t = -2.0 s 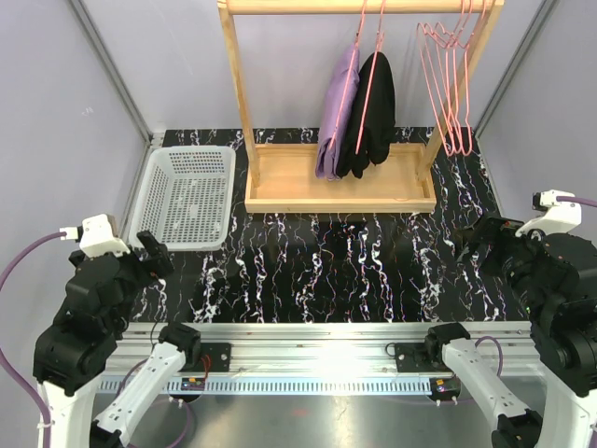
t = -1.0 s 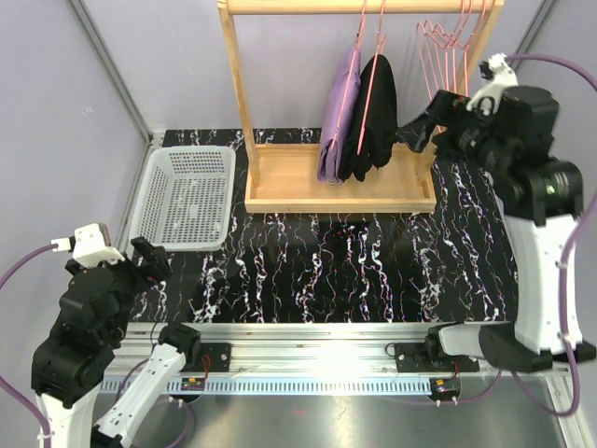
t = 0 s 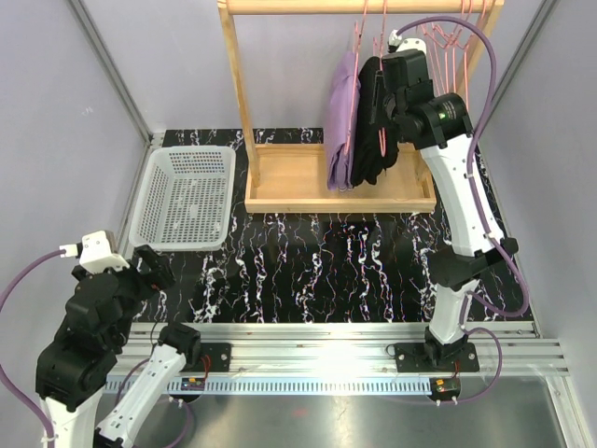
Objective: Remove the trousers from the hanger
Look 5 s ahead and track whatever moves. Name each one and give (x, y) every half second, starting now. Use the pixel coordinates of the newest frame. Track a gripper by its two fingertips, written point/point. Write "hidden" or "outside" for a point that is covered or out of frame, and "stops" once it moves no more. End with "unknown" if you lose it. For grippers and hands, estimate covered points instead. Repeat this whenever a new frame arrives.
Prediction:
black trousers: (373, 122) (370, 115) (373, 122) (372, 119) (381, 109) (389, 115) (392, 170) (397, 206) (405, 209) (406, 204) (404, 201)
pink wire hanger: (381, 80) (380, 80) (383, 82) (384, 80) (400, 75) (418, 88) (431, 138) (436, 165) (445, 164) stops
robot's left gripper: (126, 268)/(166, 255) (128, 270)/(167, 258) (129, 269)/(168, 258) (130, 269)/(169, 258) (139, 266)/(177, 258) (182, 236)/(216, 239) (233, 196)/(264, 203) (339, 216)/(377, 242) (393, 220)/(431, 248) (399, 205)/(428, 222) (406, 210)/(420, 219)
robot's right gripper: (378, 113)/(393, 114) (383, 109)/(385, 109) (381, 102)/(387, 102) (380, 105)/(380, 105) (395, 88)/(395, 88) (414, 106)/(414, 106) (425, 183)/(425, 183) (420, 193)/(420, 193) (429, 191)/(429, 191) stops

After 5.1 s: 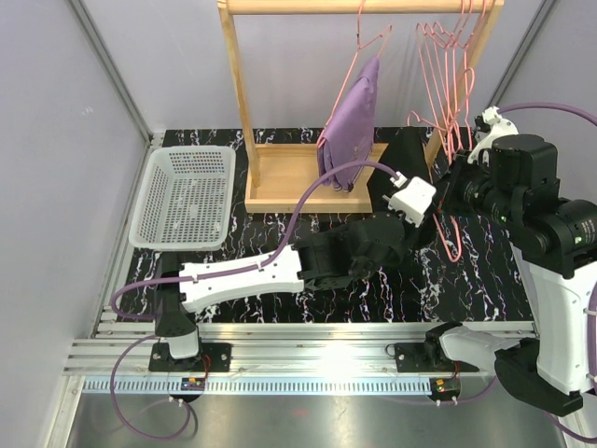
robot's left gripper: (410, 210)/(419, 215) (404, 201)/(429, 216) (409, 200)/(438, 217) (425, 206)/(433, 210) (421, 215)/(422, 216) (408, 218)/(410, 219) (408, 221)/(410, 223) (411, 218)/(414, 222) (416, 224)/(419, 228) (421, 230)/(422, 231) (416, 216)/(417, 216)
robot's right gripper: (428, 192)/(428, 192) (427, 192)/(427, 192) (425, 191)/(425, 192) (427, 190)/(427, 190) (431, 198)/(431, 198) (437, 200)/(437, 200) (431, 202)/(432, 202) (432, 192)/(433, 192) (440, 194)/(440, 194) (434, 192)/(434, 192) (433, 197)/(433, 197)

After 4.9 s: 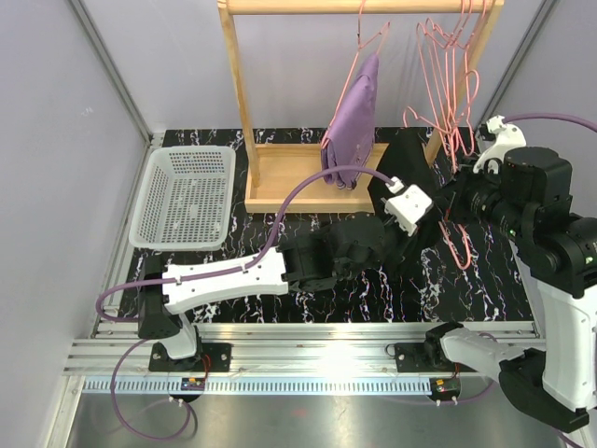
black trousers: (405, 203) (393, 208) (390, 207) (386, 204) (331, 199) (254, 199) (236, 185) (172, 211) (157, 219) (178, 210) (186, 207)
pink wire hanger: (446, 168) (438, 178) (430, 189) (421, 198) (424, 199) (436, 205) (454, 199) (449, 192) (446, 189) (443, 194) (452, 194)
robot's left gripper: (418, 219)/(419, 219) (418, 200)/(418, 200) (416, 162)/(417, 162) (407, 151)/(407, 151) (368, 135)/(368, 136) (239, 88)/(239, 88) (199, 135)/(199, 135) (129, 151)/(130, 150) (141, 165)/(141, 165) (179, 170)/(179, 170) (199, 169)/(199, 170)
robot's right gripper: (433, 196)/(433, 196) (428, 206)/(428, 206) (421, 219)/(421, 219) (414, 230)/(414, 230) (413, 233)/(413, 233) (429, 244)/(429, 244) (452, 229)/(452, 229) (448, 222)/(448, 222) (442, 220)/(442, 220) (442, 226)/(442, 226) (446, 227)/(447, 227)

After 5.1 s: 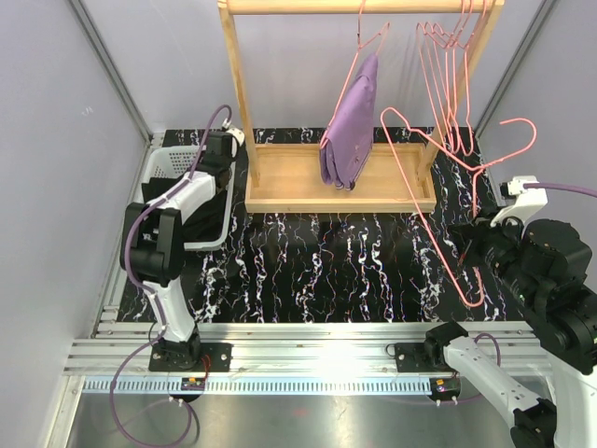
pink wire hanger: (455, 193) (455, 189) (449, 163) (444, 112) (438, 86) (436, 75) (437, 79) (439, 78) stops
robot's left gripper: (206, 169)/(206, 170) (200, 165)/(210, 170) (172, 134)/(200, 134) (168, 165)/(202, 156) (169, 214)/(203, 209) (174, 230)/(208, 227) (170, 232)/(205, 229) (168, 233)/(203, 228) (170, 237)/(204, 233) (180, 238)/(214, 236) (181, 239)/(214, 237)
robot's right gripper: (450, 226)/(450, 226) (452, 222)/(452, 222) (451, 198)/(451, 198) (453, 141)/(453, 141) (446, 95)/(447, 95) (439, 104)/(439, 104) (429, 108)/(454, 108) (428, 127)/(471, 132) (364, 113)/(396, 118) (331, 87)/(367, 91) (353, 115)/(367, 115)

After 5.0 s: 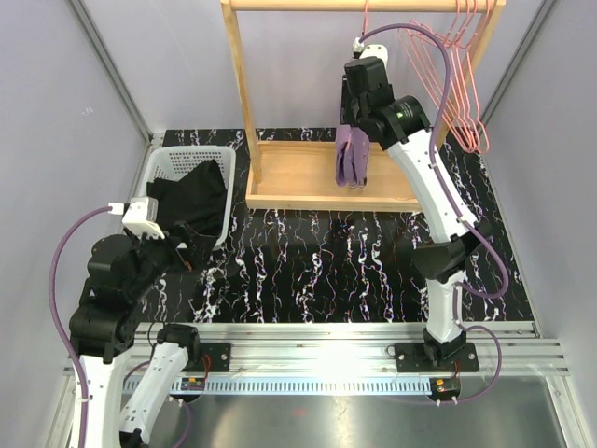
purple trousers: (353, 124) (342, 120) (342, 119) (351, 117) (346, 122) (357, 123) (359, 123) (368, 129) (380, 155) (386, 177) (392, 175)
pink wire hanger: (360, 75) (356, 75) (355, 73) (362, 72) (361, 74) (371, 72) (377, 70) (389, 72) (406, 90) (418, 105) (427, 103)
robot's left gripper: (181, 239)/(214, 237) (182, 239)/(215, 238) (183, 241)/(216, 241) (184, 241)/(216, 242) (184, 241)/(217, 242) (194, 234)/(225, 238) (206, 231)/(235, 237) (233, 225)/(261, 237) (291, 204)/(319, 228) (344, 189)/(378, 215) (357, 192)/(392, 218)
robot's right gripper: (349, 113)/(366, 113) (371, 112)/(374, 112) (367, 111)/(373, 111) (359, 109)/(363, 109) (361, 106)/(361, 106) (369, 93)/(369, 93) (374, 94)/(374, 94) (381, 91)/(382, 91) (400, 112)/(400, 112) (409, 140)/(409, 140) (415, 138)/(415, 138)

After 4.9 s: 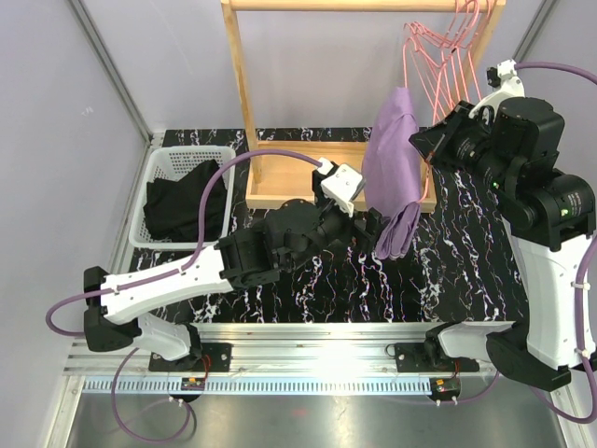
purple trousers: (392, 175) (393, 175) (399, 173) (403, 174) (401, 176) (393, 176) (396, 178) (395, 181) (390, 193) (361, 180) (280, 156)
pink wire hanger: (426, 103) (428, 103) (436, 102) (439, 104) (440, 108) (436, 109) (434, 111) (431, 121) (419, 143) (411, 165) (410, 182)
robot's left gripper: (353, 191)/(389, 217) (370, 192)/(406, 218) (371, 183)/(409, 206) (390, 180)/(420, 200) (407, 190)/(410, 192) (381, 178)/(398, 192) (382, 173)/(411, 195) (404, 177)/(407, 178) (387, 172)/(387, 172) (355, 144)/(356, 144) (280, 99)/(280, 99)
robot's right gripper: (414, 138)/(414, 138) (415, 138)/(415, 138) (420, 136)/(420, 136) (420, 140)/(420, 140) (424, 143)/(424, 143) (422, 146)/(422, 146) (417, 147)/(417, 147) (413, 152)/(413, 152) (410, 173)/(411, 173) (404, 198)/(404, 198) (406, 215)/(406, 215)

